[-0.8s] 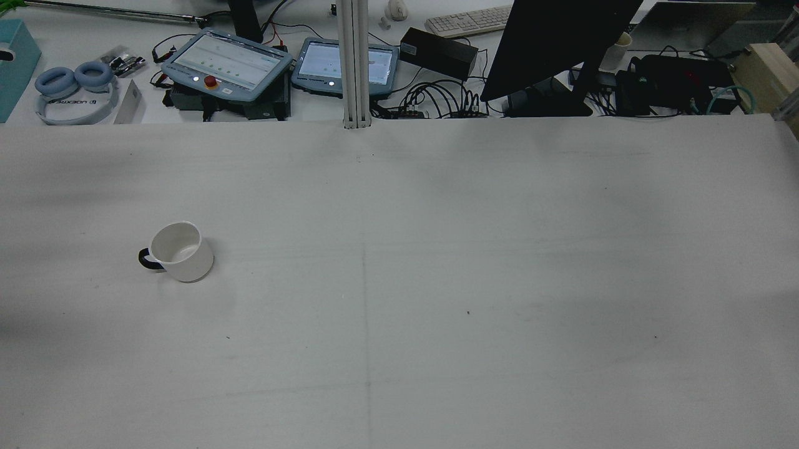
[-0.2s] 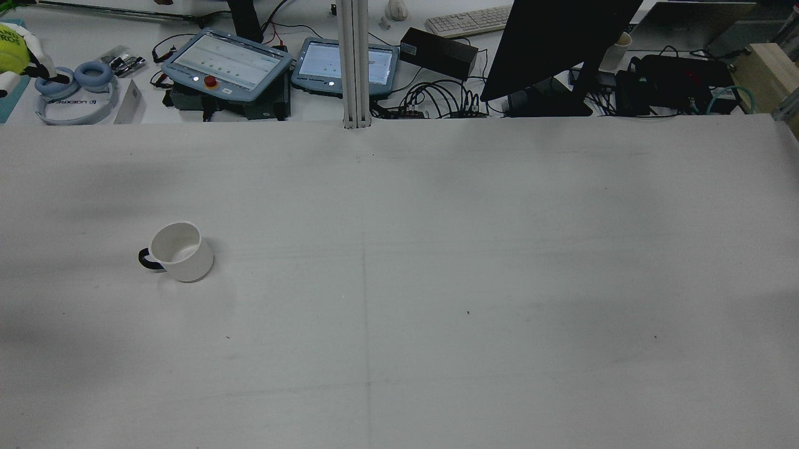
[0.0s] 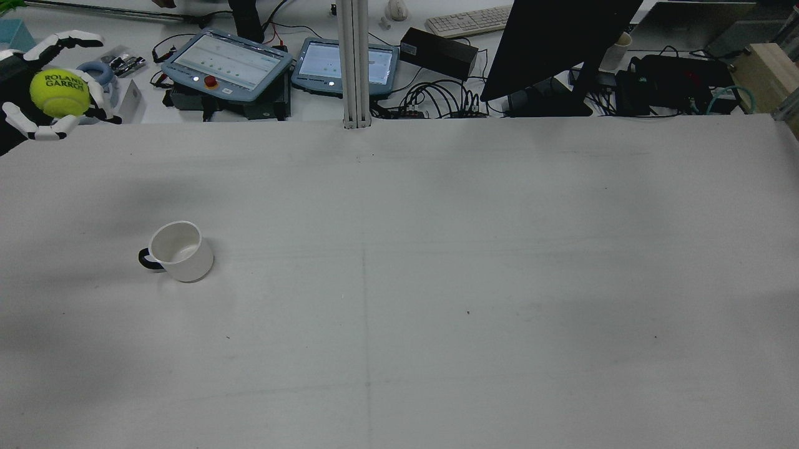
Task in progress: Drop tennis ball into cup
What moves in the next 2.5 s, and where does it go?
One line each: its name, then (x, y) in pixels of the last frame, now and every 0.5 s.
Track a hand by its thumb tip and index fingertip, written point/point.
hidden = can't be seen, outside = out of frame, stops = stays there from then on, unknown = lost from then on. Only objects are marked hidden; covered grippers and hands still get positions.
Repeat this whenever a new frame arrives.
yellow tennis ball: (60, 94) (131, 153) (141, 177) (160, 216) (176, 245) (178, 248)
robot hand: (62, 135)/(121, 121) (128, 193)/(177, 174) (152, 205)/(192, 178) (166, 210)/(202, 178) (134, 175)/(172, 143) (96, 136)/(135, 105)

